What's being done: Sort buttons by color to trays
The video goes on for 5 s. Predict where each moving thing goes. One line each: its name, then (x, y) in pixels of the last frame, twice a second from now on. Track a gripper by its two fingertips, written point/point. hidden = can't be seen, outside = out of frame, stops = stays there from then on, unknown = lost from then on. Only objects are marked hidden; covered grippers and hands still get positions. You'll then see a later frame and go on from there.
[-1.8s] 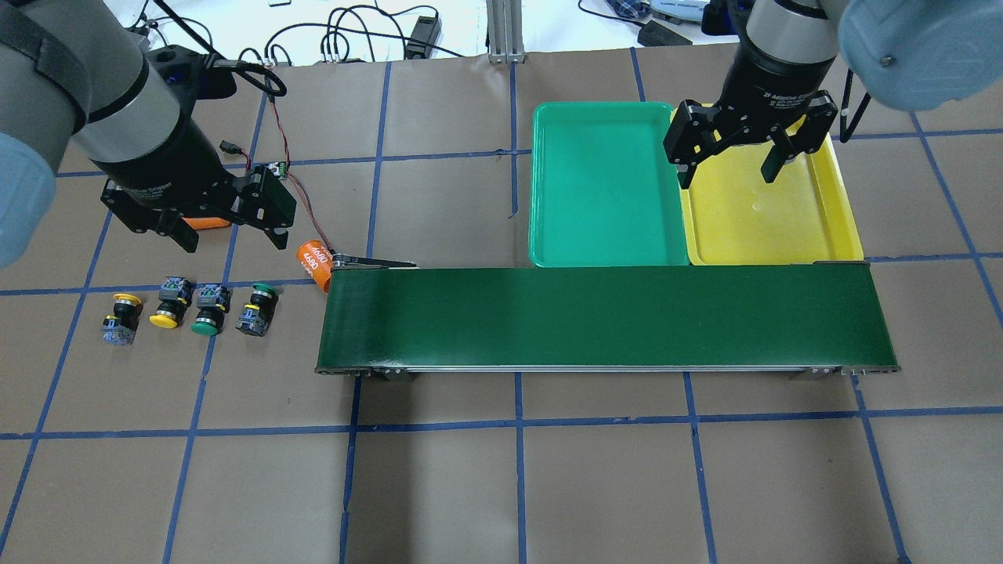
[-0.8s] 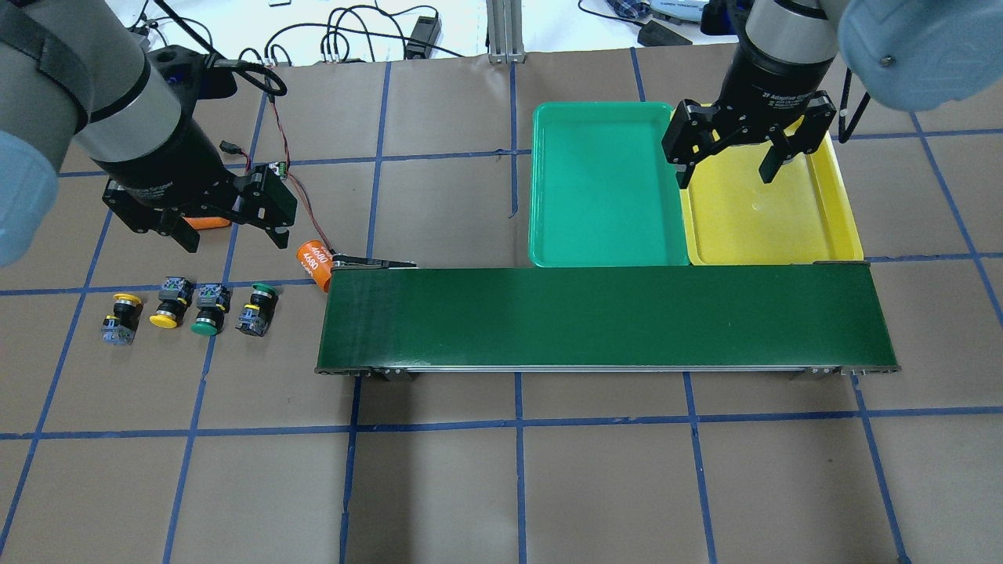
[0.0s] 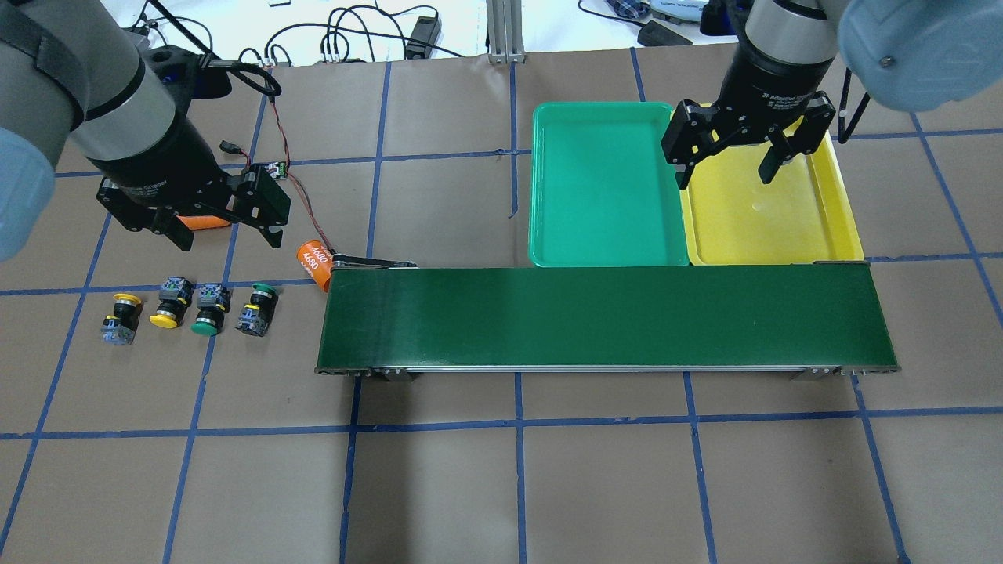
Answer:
plain orange cylinder: (201, 216) (201, 216) (201, 216) (201, 216) (201, 216) (201, 216) (201, 216) (201, 216) (201, 216) (203, 214) (246, 194)
robot's left gripper: (193, 247)/(274, 243) (136, 227)/(213, 219) (114, 214)/(180, 211) (134, 211)/(190, 210) (153, 209)/(205, 208) (171, 217)/(219, 214) (169, 209)/(217, 206) (176, 211)/(223, 208) (178, 215)/(225, 212) (184, 216)/(228, 213) (217, 192)/(266, 190)

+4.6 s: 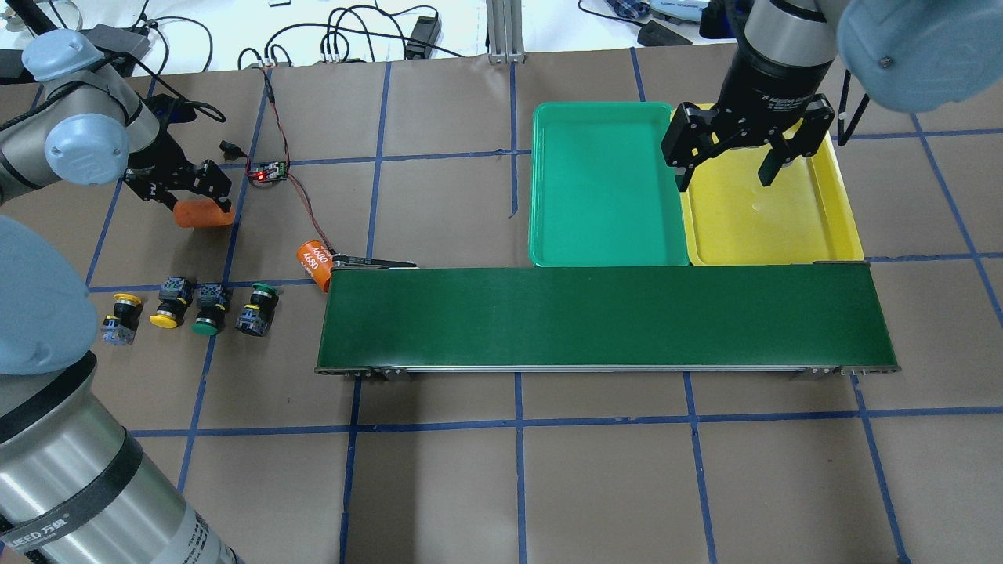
plain orange cylinder: (204, 213) (253, 190) (314, 233) (341, 270) (352, 294) (357, 303) (368, 305) (383, 304) (397, 304) (410, 304) (423, 304)
robot's left gripper: (185, 214)/(228, 212) (228, 189)/(278, 188) (298, 228)/(351, 231) (320, 278)/(372, 282) (330, 292)/(381, 295) (330, 300)/(384, 303) (333, 280)/(388, 282) (290, 237)/(347, 233) (279, 231)/(333, 222) (292, 239)/(343, 225) (288, 262)/(339, 248)

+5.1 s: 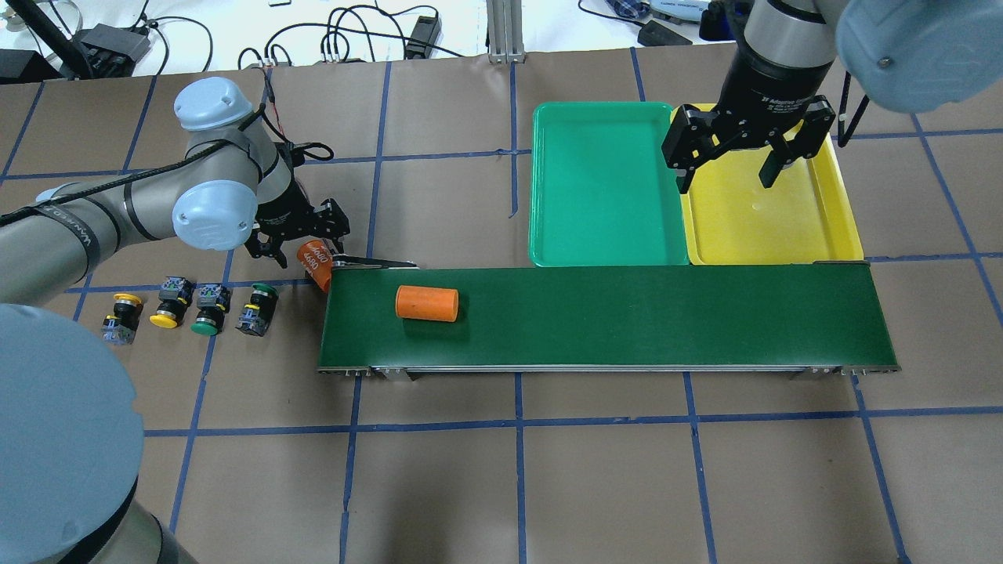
plain orange cylinder: (426, 304) (440, 304) (455, 306) (469, 306) (483, 306) (498, 306) (513, 306) (528, 306) (541, 306) (557, 306) (572, 306)
orange cylinder marked 4680: (318, 265) (318, 265) (315, 267) (296, 251) (295, 239) (338, 275) (368, 301) (382, 305) (397, 303) (410, 304) (425, 304)
robot's left gripper: (289, 267)/(340, 252) (291, 272)/(342, 256) (303, 271)/(334, 261) (278, 251)/(305, 239) (283, 251)/(305, 229) (322, 293)/(339, 266) (356, 319)/(370, 291) (352, 327)/(375, 283) (291, 293)/(338, 248) (201, 273)/(262, 251) (200, 283)/(257, 278)
robot's right gripper: (684, 188)/(761, 183) (684, 188)/(761, 183) (684, 188)/(761, 183) (684, 188)/(761, 182) (684, 188)/(761, 183) (685, 201)/(761, 195) (685, 212)/(760, 206) (685, 204)/(761, 199) (691, 197)/(764, 194) stops

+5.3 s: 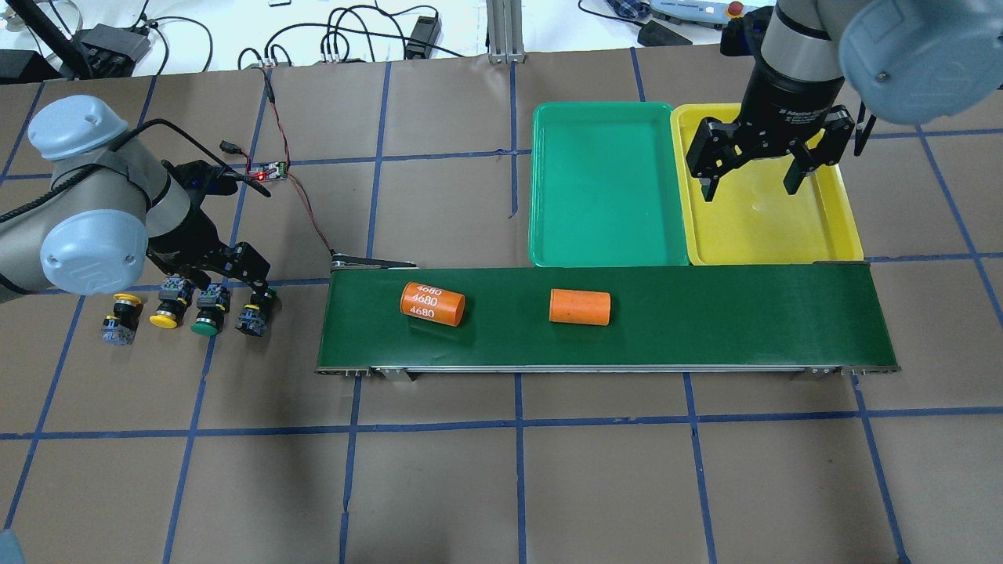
plain orange cylinder: (580, 307) (595, 307) (609, 307) (623, 307) (637, 307) (651, 307) (666, 307) (680, 307) (694, 307) (708, 306) (722, 306)
orange cylinder marked 4680: (433, 304) (447, 306) (460, 306) (474, 306) (487, 306) (502, 306) (516, 306) (530, 306) (543, 306) (557, 306) (570, 306)
green push button with yellow band: (257, 309) (257, 309) (257, 308) (251, 292) (283, 266) (333, 286) (358, 296) (374, 300) (387, 301) (400, 301) (413, 301)
robot's left gripper: (212, 289)/(264, 294) (230, 302)/(276, 313) (241, 304)/(276, 313) (248, 291)/(265, 293) (269, 260)/(288, 259) (337, 279)/(356, 279) (340, 297)/(373, 297) (302, 267)/(360, 266) (195, 262)/(253, 260) (172, 281)/(225, 285) (187, 294)/(237, 300)
robot's right gripper: (708, 195)/(784, 189) (712, 201)/(789, 195) (692, 198)/(767, 195) stops

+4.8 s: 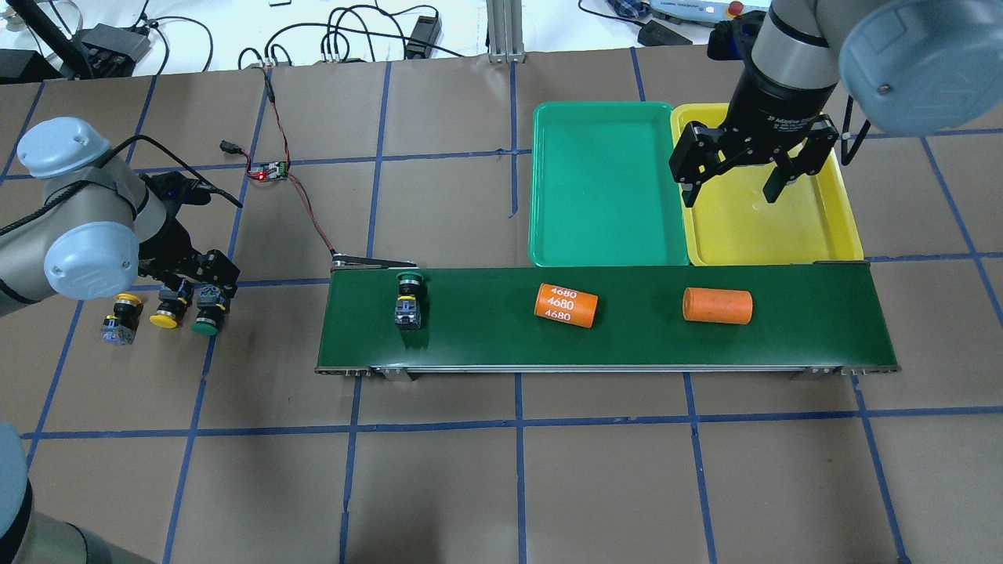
plain orange cylinder: (718, 306) (732, 306) (746, 305) (762, 305) (777, 304) (791, 304) (806, 304) (820, 304) (835, 304) (850, 303) (866, 302)
orange cylinder marked 4680: (566, 306) (580, 306) (594, 306) (609, 306) (623, 306) (637, 306) (652, 306) (666, 306) (680, 304) (695, 304) (710, 304)
green push button with yellow band: (409, 301) (423, 301) (436, 301) (450, 300) (463, 299) (477, 299) (491, 299) (505, 299) (519, 299) (533, 299) (547, 299)
green push button: (210, 309) (211, 309) (224, 302) (261, 283) (298, 263) (328, 284) (340, 297) (352, 302) (366, 301) (380, 301) (394, 301)
robot's left gripper: (183, 291)/(234, 296) (196, 300)/(240, 304) (207, 297)/(228, 299) (213, 264)/(237, 262) (285, 248)/(310, 244) (326, 277)/(350, 274) (334, 288)/(358, 286) (330, 292)/(367, 289) (287, 257)/(345, 251) (172, 252)/(228, 248) (147, 270)/(196, 271)
robot's right gripper: (690, 201)/(765, 198) (690, 201)/(765, 197) (690, 200)/(764, 197) (691, 200)/(765, 197) (703, 194)/(780, 189) (706, 192)/(784, 187) (706, 195)/(784, 190) (711, 186)/(792, 182) stops

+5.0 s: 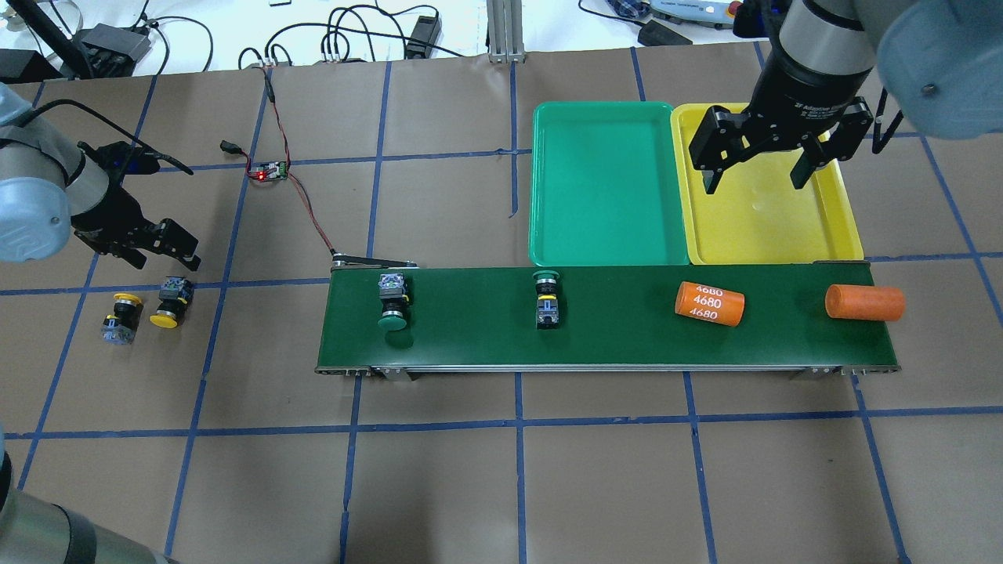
plain orange cylinder: (865, 302) (883, 302) (904, 308) (930, 326) (953, 342) stops
orange cylinder marked 4680: (710, 304) (726, 304) (740, 304) (755, 303) (770, 302) (783, 302) (797, 302) (812, 302) (826, 302) (840, 302) (854, 302)
green push button with yellow band: (547, 299) (561, 299) (575, 299) (589, 299) (603, 299) (617, 299) (631, 299) (645, 299) (659, 299) (673, 299) (686, 299)
green push button: (393, 301) (407, 301) (422, 301) (436, 301) (450, 301) (462, 301) (476, 301) (489, 301) (502, 301) (515, 301) (528, 301)
yellow push button: (171, 302) (171, 302) (184, 293) (223, 266) (266, 248) (325, 282) (344, 296) (356, 295) (369, 295) (382, 295) (395, 295)
robot's left gripper: (147, 269)/(196, 271) (155, 291)/(198, 296) (173, 298)/(194, 301) (184, 263)/(205, 264) (268, 244)/(292, 242) (326, 283)/(350, 280) (342, 292)/(365, 291) (323, 280)/(370, 276) (213, 252)/(269, 251) (115, 289)/(164, 291) (99, 305)/(149, 310)
robot's right gripper: (711, 186)/(791, 182) (697, 178)/(770, 174) (693, 183)/(763, 180) (693, 191)/(761, 193) (681, 212)/(746, 214) (673, 227)/(735, 233) (668, 246)/(728, 253) (681, 272)/(741, 283) (670, 286)/(728, 301) stops

